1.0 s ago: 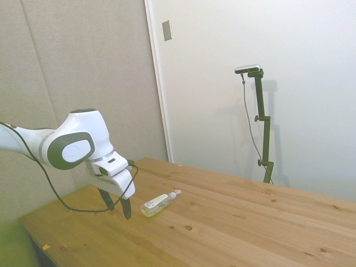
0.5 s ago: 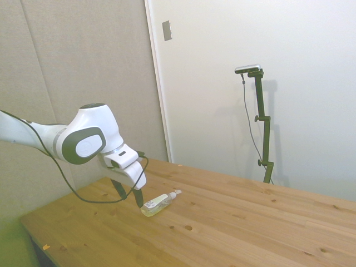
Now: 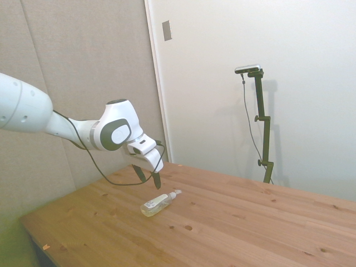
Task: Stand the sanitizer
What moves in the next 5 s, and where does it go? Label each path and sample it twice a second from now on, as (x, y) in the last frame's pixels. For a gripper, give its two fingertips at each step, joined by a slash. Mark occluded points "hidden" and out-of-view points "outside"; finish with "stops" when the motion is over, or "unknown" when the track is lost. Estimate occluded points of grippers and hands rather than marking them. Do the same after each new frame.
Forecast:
clear sanitizer pump bottle: (159, 204) (159, 204) (159, 204) (159, 204) (159, 205) (163, 201) (168, 191) (187, 182) (201, 177) (211, 169) (220, 166)
gripper: (158, 187)/(145, 181) (174, 188)/(162, 183) (179, 197)/(168, 191) (180, 199)/(169, 193) (179, 200)/(172, 195) (179, 199)/(177, 197) (182, 177)/(180, 175) (200, 167)/(198, 166) (212, 164)/(211, 162) (219, 154)/(217, 153) (223, 152)/(223, 151)

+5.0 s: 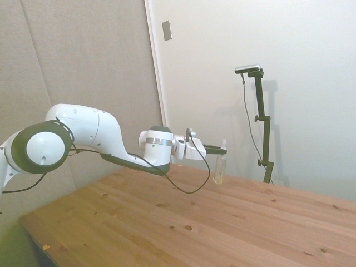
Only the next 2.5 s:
clear sanitizer pump bottle: (220, 166) (220, 172) (217, 174) (214, 176) stops
gripper: (223, 152)/(223, 151) (223, 157)/(222, 156) (221, 159)/(220, 158) (220, 159)/(218, 157) (208, 163)/(204, 158) (195, 174)/(187, 167)

